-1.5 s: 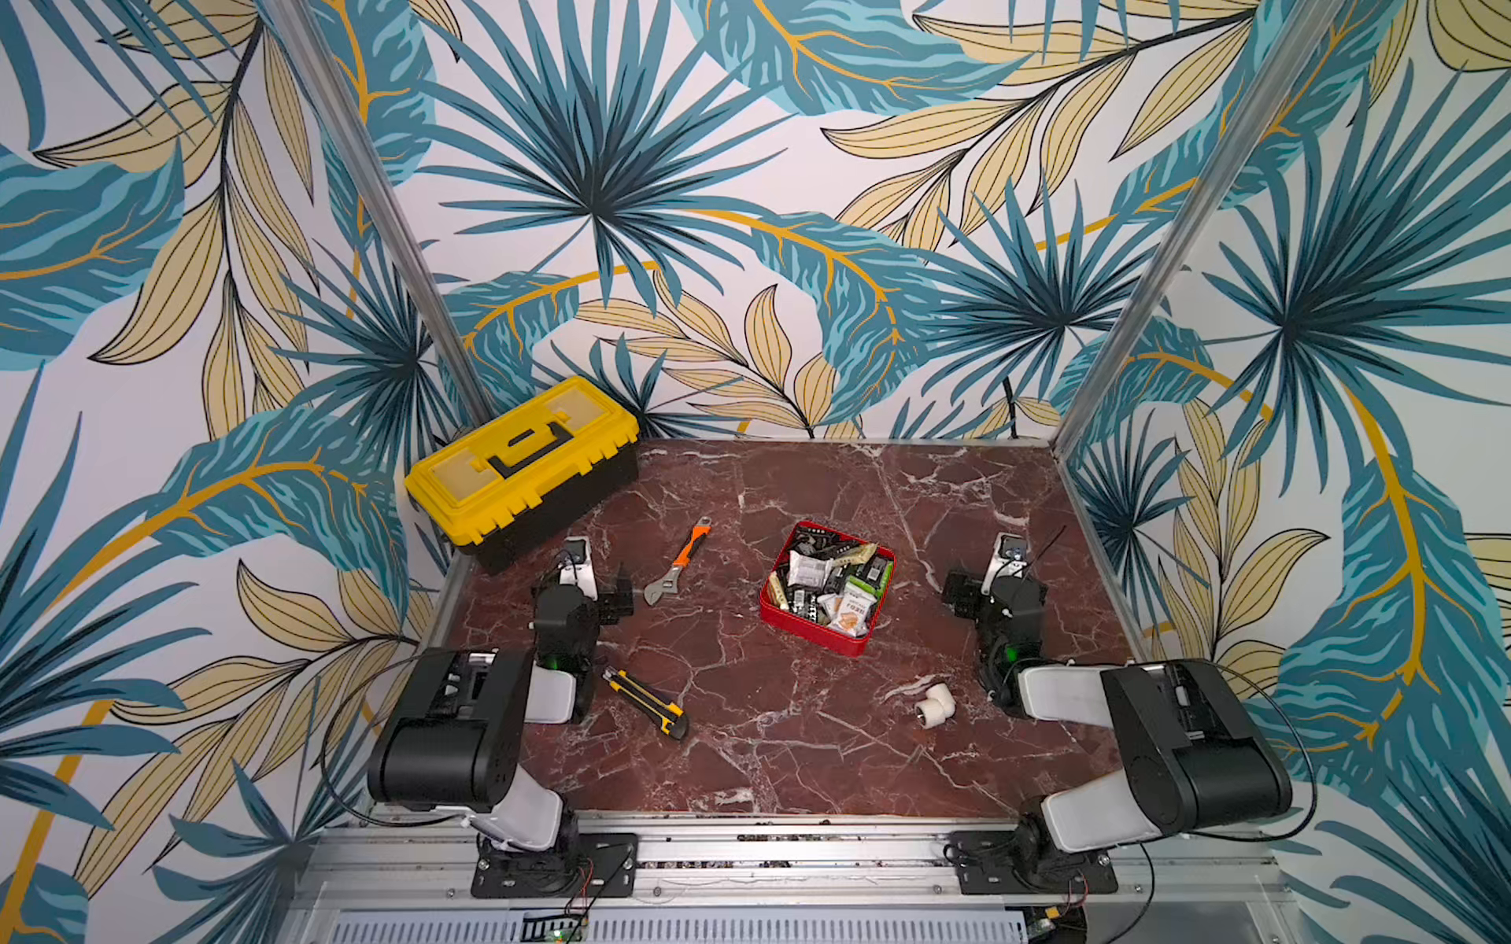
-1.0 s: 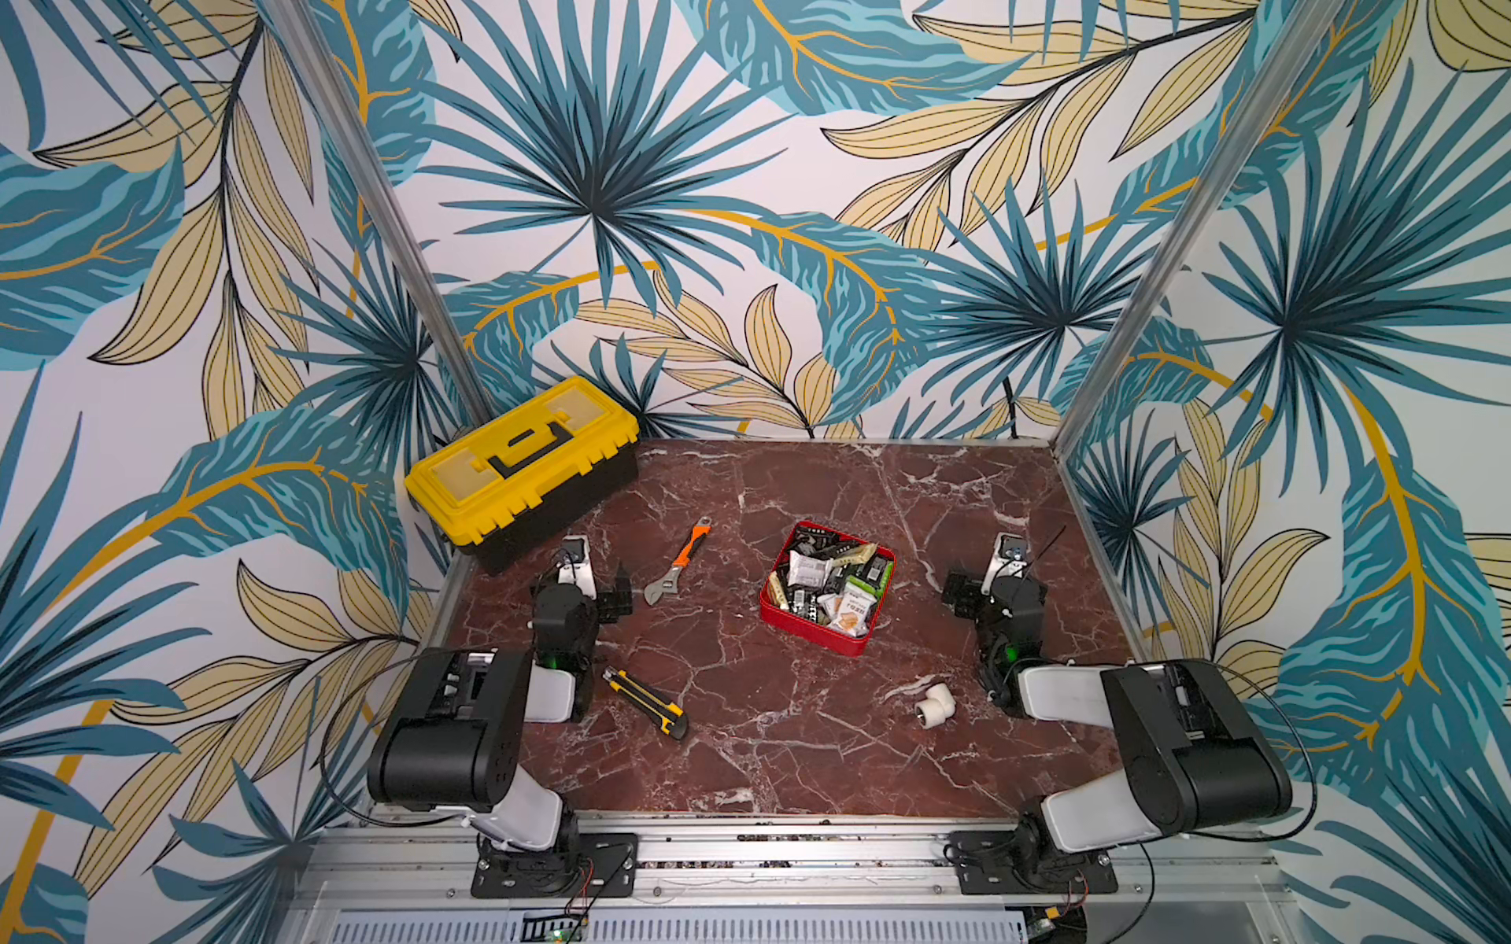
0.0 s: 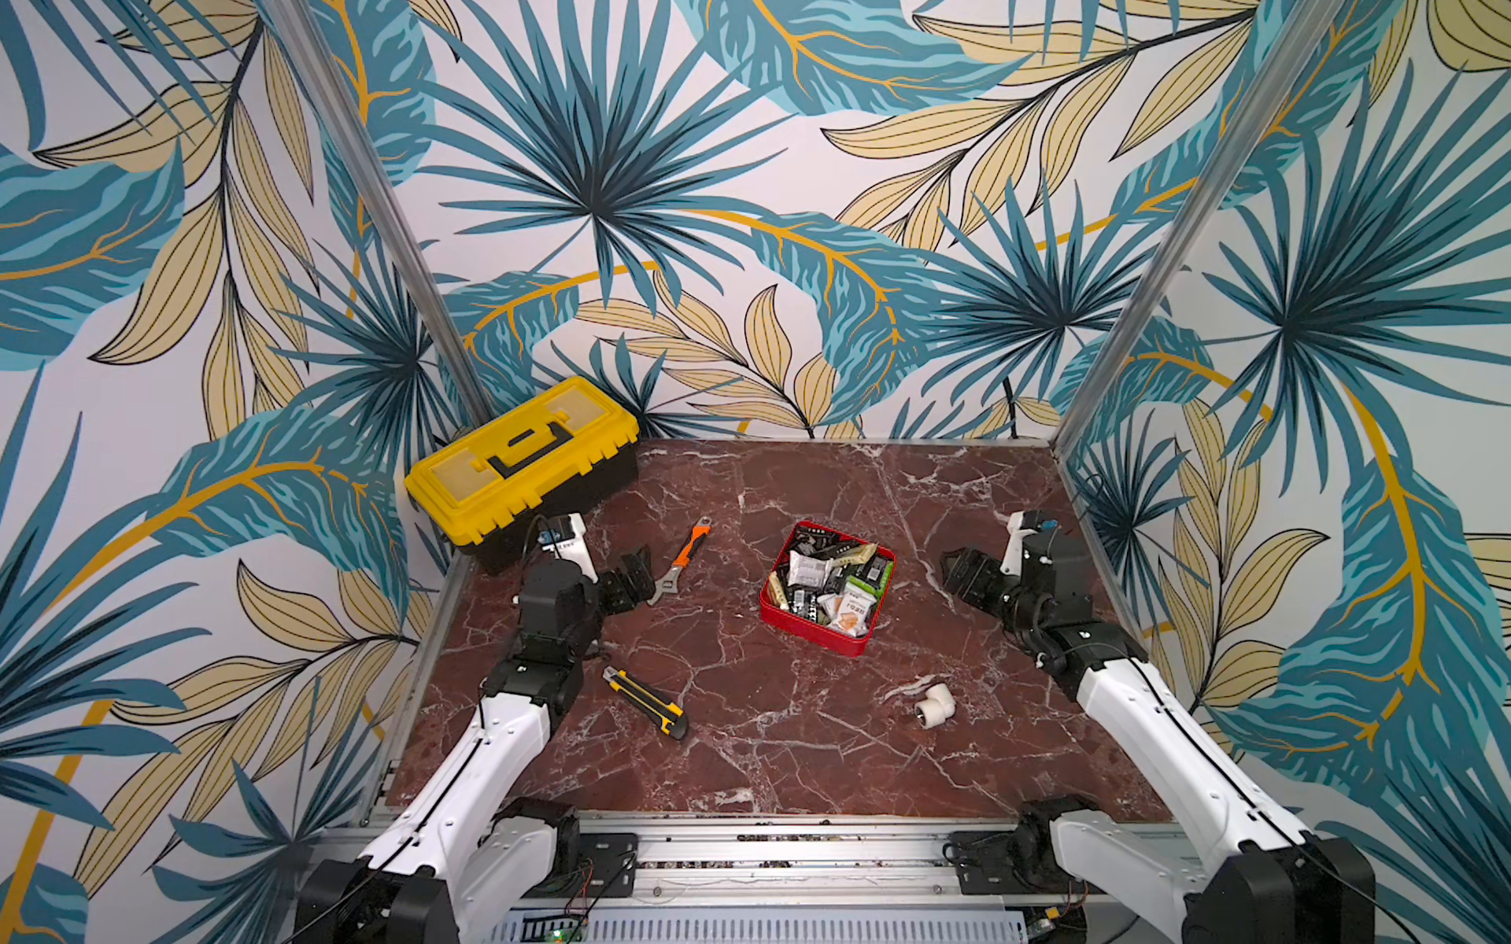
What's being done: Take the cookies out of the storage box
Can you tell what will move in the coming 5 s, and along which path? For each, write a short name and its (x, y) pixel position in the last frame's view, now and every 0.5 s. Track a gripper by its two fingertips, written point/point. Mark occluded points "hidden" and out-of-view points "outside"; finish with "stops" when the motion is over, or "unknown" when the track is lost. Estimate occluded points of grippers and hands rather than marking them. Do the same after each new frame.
black cookie packet with white label: (817, 545) (817, 545) (817, 545) (817, 545) (817, 545) (817, 547) (817, 549) (782, 587) (725, 661) (720, 675) (725, 677)
left gripper: (647, 548)/(626, 559) (689, 595)/(673, 590) (731, 642)/(720, 622) (737, 651)/(728, 627) (735, 649)/(726, 626) (722, 650)/(711, 626) (702, 651)/(689, 627) (679, 659)/(665, 636) (661, 673)/(645, 651) (673, 675)/(656, 654) (753, 677)/(751, 649)
right gripper: (942, 573)/(956, 552) (890, 570)/(900, 549) (839, 567)/(845, 546) (826, 564)/(830, 544) (823, 561)/(826, 543) (822, 561)/(823, 546) (822, 563)/(822, 550) (786, 599)/(787, 587) (720, 668)/(722, 656) (730, 691)/(727, 663) (833, 628)/(833, 604)

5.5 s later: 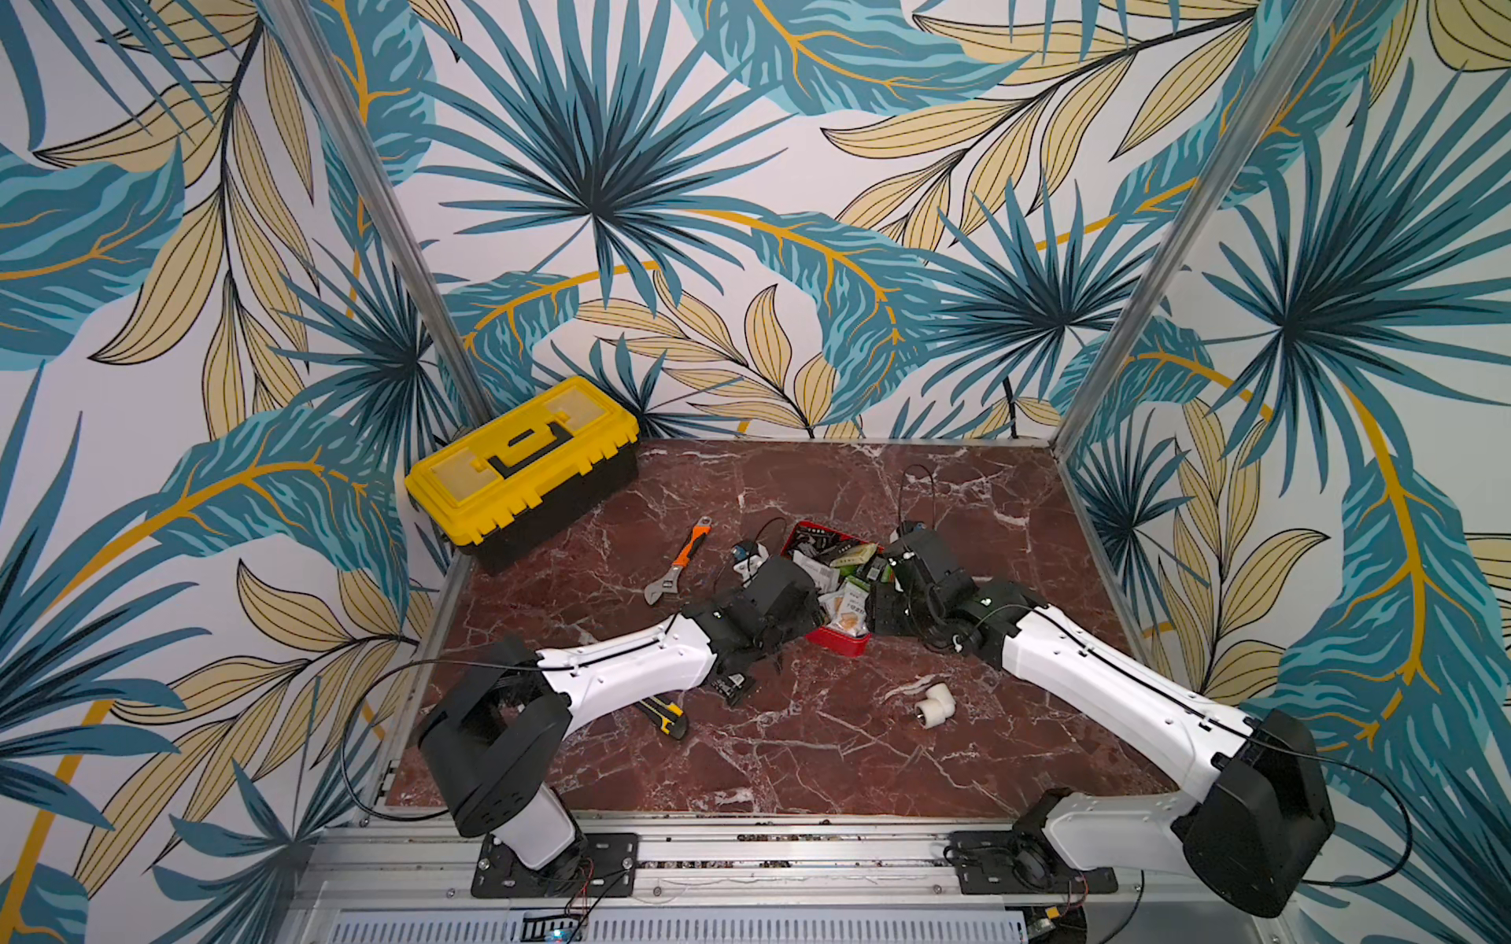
white cookie packet: (812, 571) (812, 571) (816, 573) (813, 571) (806, 567) (781, 575) (704, 618) stops
left gripper: (824, 618)/(815, 595) (805, 592)/(810, 569) (805, 586)/(810, 569) (799, 579)/(803, 566) (789, 573)/(791, 561) (764, 582)/(763, 570) (699, 635)/(687, 623) (705, 646)/(684, 622) (686, 644)/(669, 619) stops
right gripper: (871, 625)/(874, 599) (876, 632)/(876, 607) (876, 632)/(876, 607) (877, 632)/(877, 607) (879, 632)/(879, 607) (878, 633)/(878, 607) (868, 635)/(868, 609) (859, 633)/(857, 608) (824, 624)/(813, 602) (811, 630)/(797, 608) (803, 632)/(791, 611)

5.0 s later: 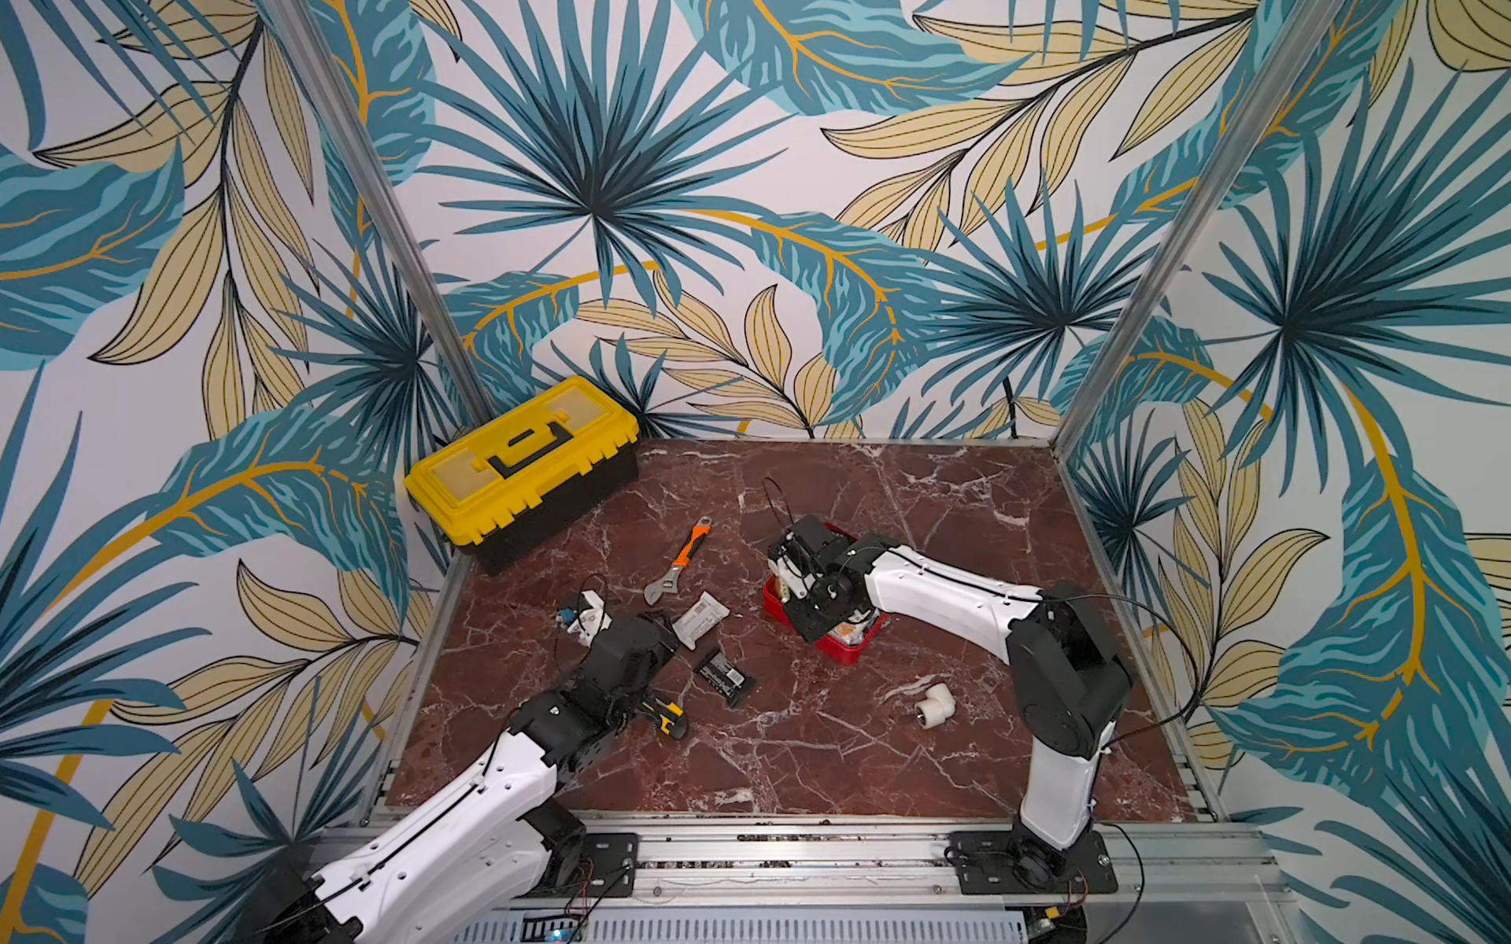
white and orange cookie packet: hidden (846, 638) (825, 639) (823, 642) (817, 639) (814, 636) (808, 629) (807, 626) (807, 627) (804, 629) (783, 617)
white and orange cookie packet: (852, 625) (839, 642) (818, 644) stops
left gripper: (678, 642)/(661, 618) (677, 643)/(661, 619) (689, 646)/(674, 623) (732, 647)/(723, 623) (778, 651)/(771, 625) (785, 646)/(777, 623) (790, 643)/(781, 623) (791, 642)/(781, 623) (789, 634)/(782, 612) (771, 623)/(763, 599) (713, 634)/(701, 610)
right gripper: (803, 632)/(791, 611) (793, 632)/(786, 610) (767, 628)/(760, 607) (802, 628)/(795, 607) (796, 630)/(791, 607) (797, 634)/(790, 613) (804, 641)/(797, 619) (807, 638)/(804, 623) (816, 634)/(814, 623) (816, 627)/(815, 617) (789, 614)/(789, 605)

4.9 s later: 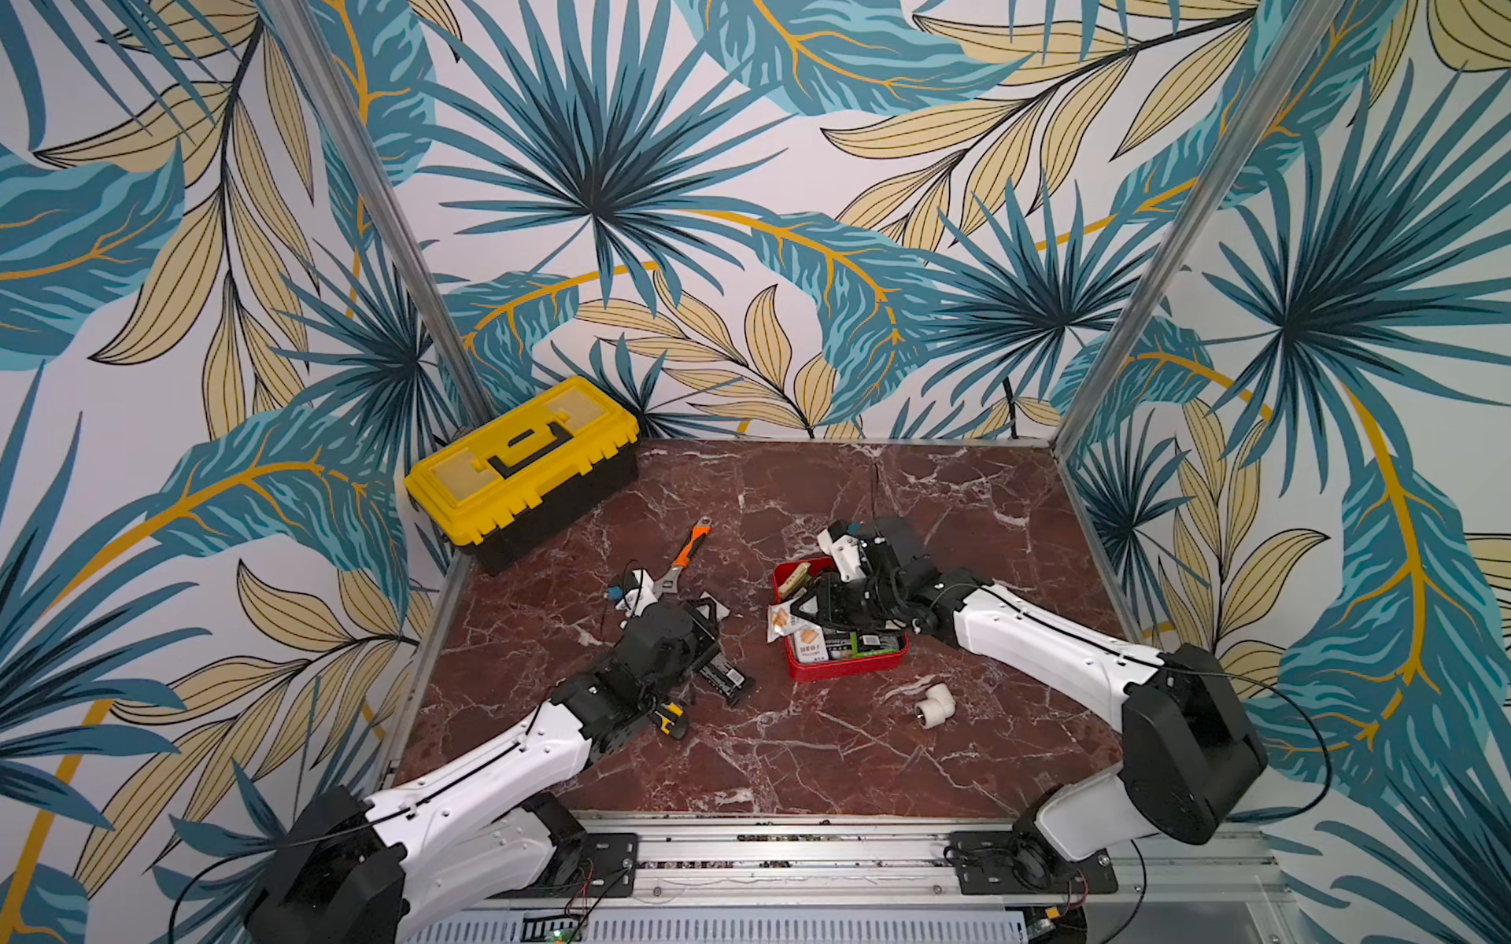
white and orange cookie packet: (789, 616) (759, 622) (741, 649) (734, 647) (734, 647) (734, 647) hidden hidden hidden hidden (737, 644)
white and orange cookie packet: (810, 640) (810, 640) (810, 640) (810, 640) (810, 640) (810, 640) (810, 639) (810, 637) (798, 647) (784, 658) (770, 670)
left gripper: (720, 630)/(708, 607) (687, 648)/(673, 622) (680, 651)/(666, 628) (692, 654)/(678, 630) (736, 648)/(726, 624) (773, 643)/(765, 621) (790, 642)/(780, 621) (793, 642)/(783, 621) (770, 643)/(760, 621) (742, 645)/(731, 621) (713, 647)/(701, 621)
right gripper: (796, 614)/(796, 604) (760, 618)/(760, 608) (741, 642)/(741, 632) (734, 640)/(732, 621) (776, 629)/(772, 610) (805, 629)/(798, 609) (814, 638)/(806, 619) (818, 639)/(813, 626) (809, 647)/(805, 635) (797, 656)/(793, 644) (784, 666)/(781, 654)

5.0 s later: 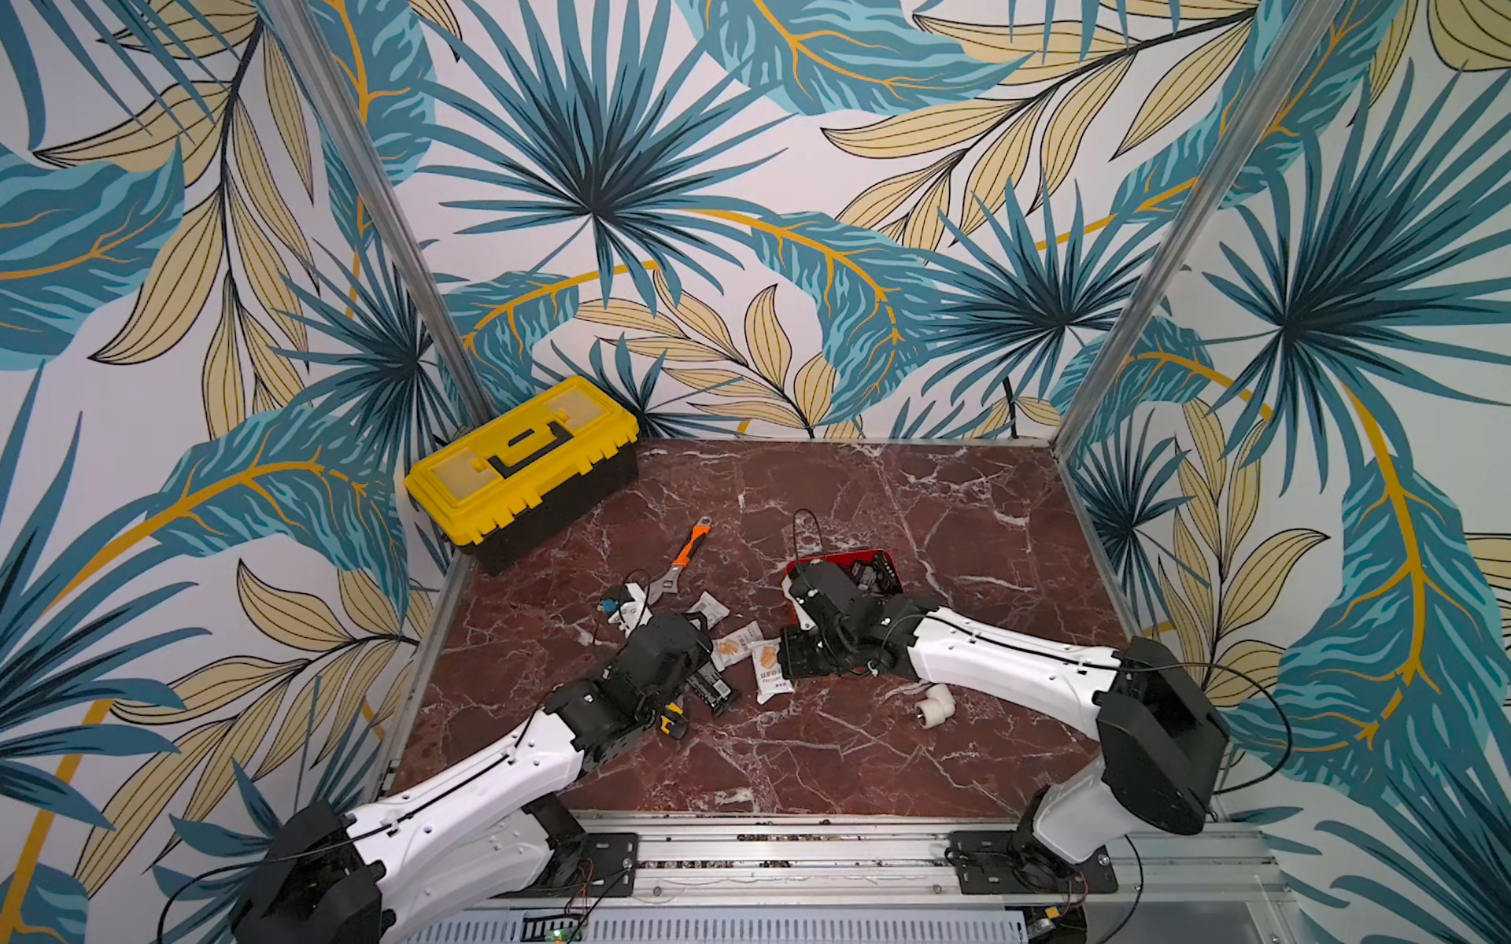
dark brown cookie packet: (876, 583) (876, 583) (876, 583) (876, 583) hidden hidden hidden hidden hidden (876, 581) (807, 589)
left gripper: (713, 647)/(701, 621) (709, 649)/(697, 623) (726, 642)/(716, 619) (789, 624)/(782, 601) (892, 610)/(885, 588) (899, 609)/(890, 590) (895, 599)/(886, 584) (895, 595)/(887, 585) (895, 592)/(888, 583) (876, 583)/(869, 573) (806, 591)/(802, 582)
right gripper: (784, 666)/(781, 654) (762, 674)/(757, 660) (771, 664)/(764, 641) (865, 639)/(860, 613) (907, 648)/(904, 620) (911, 653)/(909, 625) (911, 654)/(909, 625) (911, 654)/(909, 625) (909, 651)/(907, 623) (916, 647)/(916, 618) (918, 642)/(918, 614)

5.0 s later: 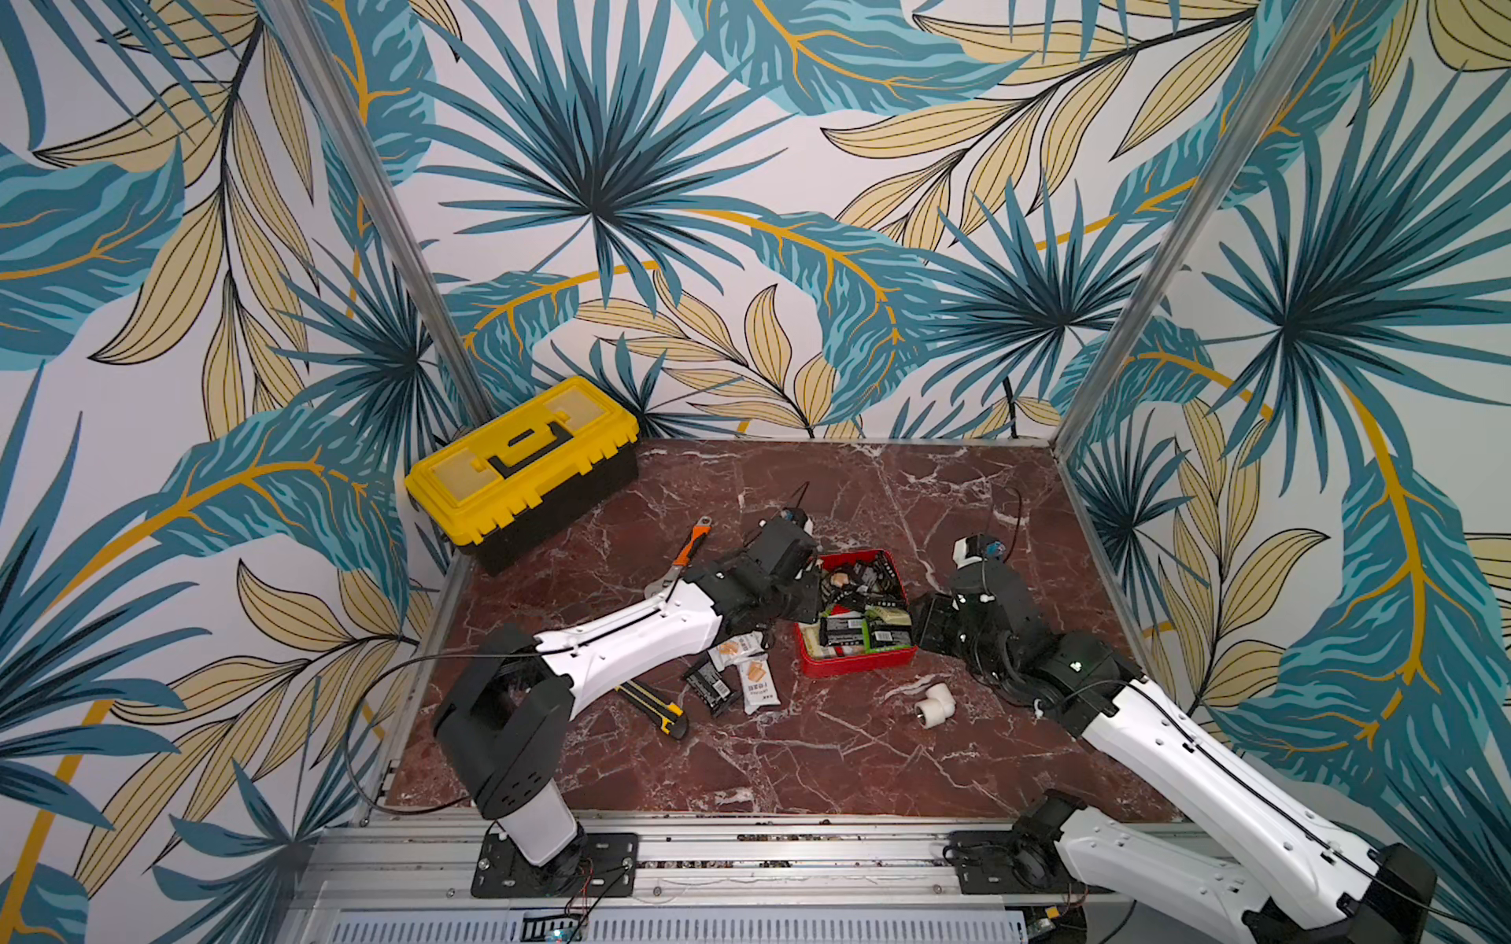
dark brown cookie packet: (812, 590) (744, 576) (762, 598) stops
beige cookie packet: hidden (805, 578) (805, 578) (805, 578) (805, 578) (805, 578) (805, 578) (805, 578) (805, 578) (778, 575) (742, 570)
left gripper: (812, 592)/(807, 583) (741, 580)/(737, 571) (760, 597)/(755, 586) (755, 578)/(748, 555) (728, 603)/(718, 579) (719, 618)/(707, 594) (716, 620)/(705, 596) (715, 621)/(704, 597) (715, 621)/(704, 597) (705, 625)/(693, 600) (690, 630)/(678, 605)
right gripper: (918, 642)/(918, 614) (911, 642)/(911, 614) (907, 642)/(907, 614) (884, 635)/(882, 607) (833, 612)/(827, 590) (813, 601)/(805, 582) (808, 597)/(799, 578) (805, 593)/(796, 577) (803, 589)/(797, 578) (777, 581)/(773, 571) (743, 572)/(740, 561)

